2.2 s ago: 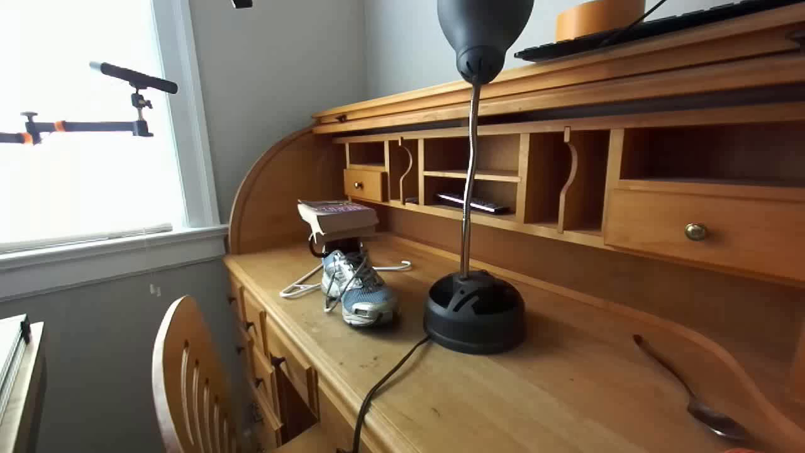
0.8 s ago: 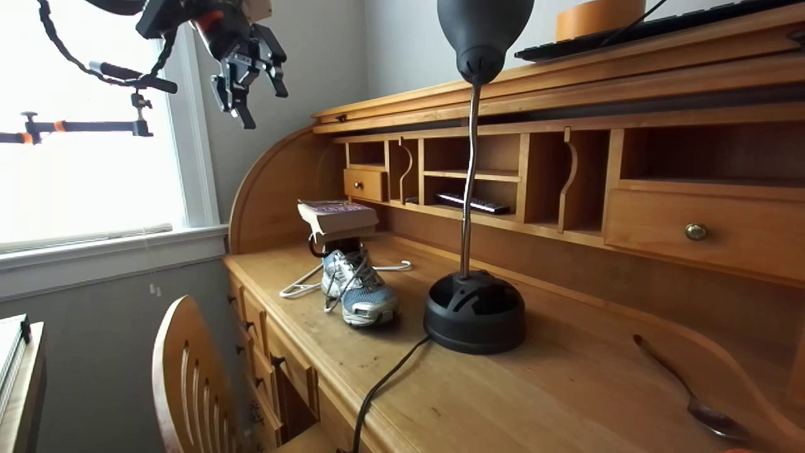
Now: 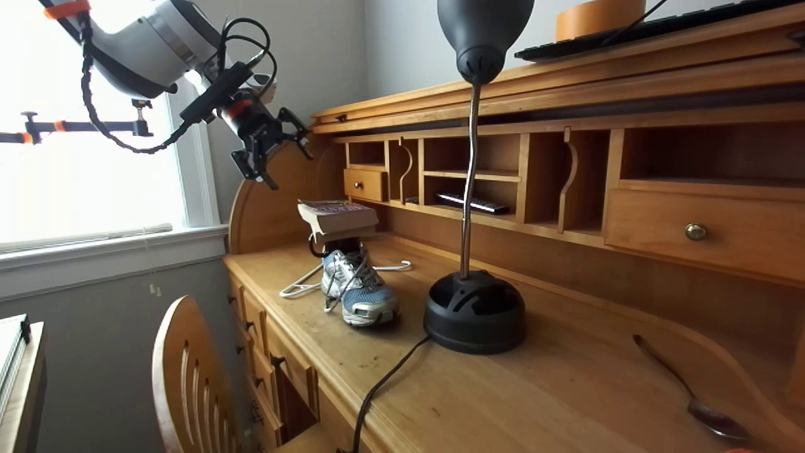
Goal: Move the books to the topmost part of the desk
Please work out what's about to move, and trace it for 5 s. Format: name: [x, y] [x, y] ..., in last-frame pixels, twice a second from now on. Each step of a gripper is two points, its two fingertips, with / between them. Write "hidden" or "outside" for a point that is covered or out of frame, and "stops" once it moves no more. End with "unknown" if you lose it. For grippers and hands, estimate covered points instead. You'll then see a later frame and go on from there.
gripper: [310, 161]/[278, 189] [313, 180]/[283, 208] [318, 188]/[289, 216] [320, 189]/[292, 218] [321, 195]/[294, 225] [326, 194]/[305, 227] [330, 195]/[312, 229] [332, 195]/[318, 230] [333, 200]/[319, 235] [336, 199]/[322, 234] [339, 194]/[326, 229]

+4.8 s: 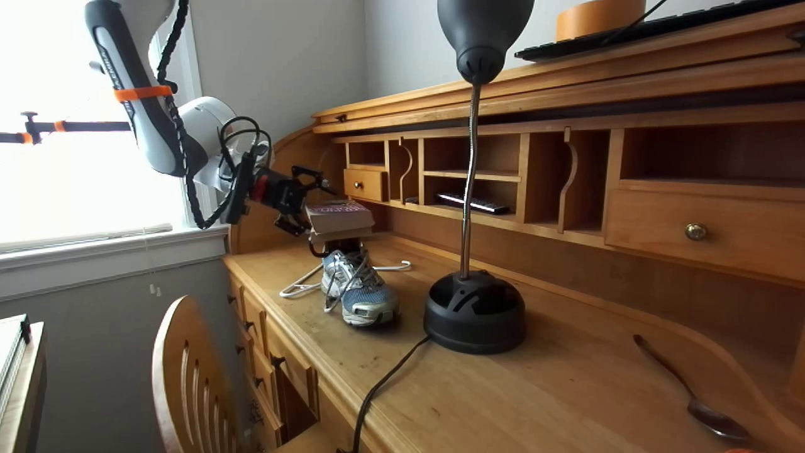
purple-lettered paperback book: [338, 215] [338, 215] [337, 218] [339, 217] [333, 210] [328, 181] [327, 143] [333, 109] [338, 74] [350, 51] [367, 37]
tan paperback book: [341, 229] [341, 229] [341, 229] [343, 229] [340, 221] [337, 195] [336, 158] [337, 126] [340, 92] [353, 70] [370, 58]
gripper: [338, 196]/[325, 231] [340, 194]/[328, 230] [345, 203]/[336, 231] [349, 203]/[343, 223] [346, 196]/[341, 216] [341, 168]/[339, 189] [338, 132]/[337, 154] [338, 102]/[335, 124] [337, 74]/[334, 97] [344, 51]/[340, 74] [360, 44]/[355, 66]

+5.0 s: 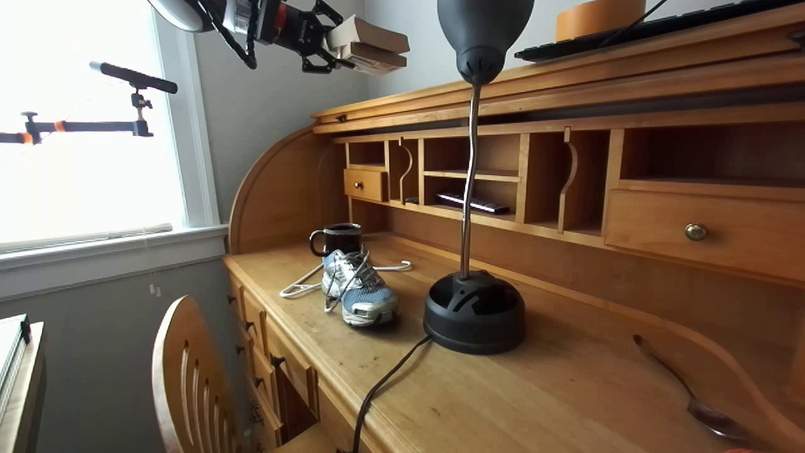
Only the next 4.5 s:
purple-lettered paperback book: [367, 37] [383, 47] [395, 53] [412, 59] [422, 63] [424, 69] stops
tan paperback book: [370, 58] [384, 67] [397, 72] [412, 76] [420, 79] [421, 84] stops
gripper: [360, 44]/[355, 66] [371, 50]/[364, 70] [381, 58]/[374, 77] [399, 63]/[392, 81] [410, 70]/[402, 87] [413, 71]/[402, 93] [410, 63]/[392, 93] [405, 50]/[385, 79] [381, 61]/[353, 85] [333, 76]/[303, 96]

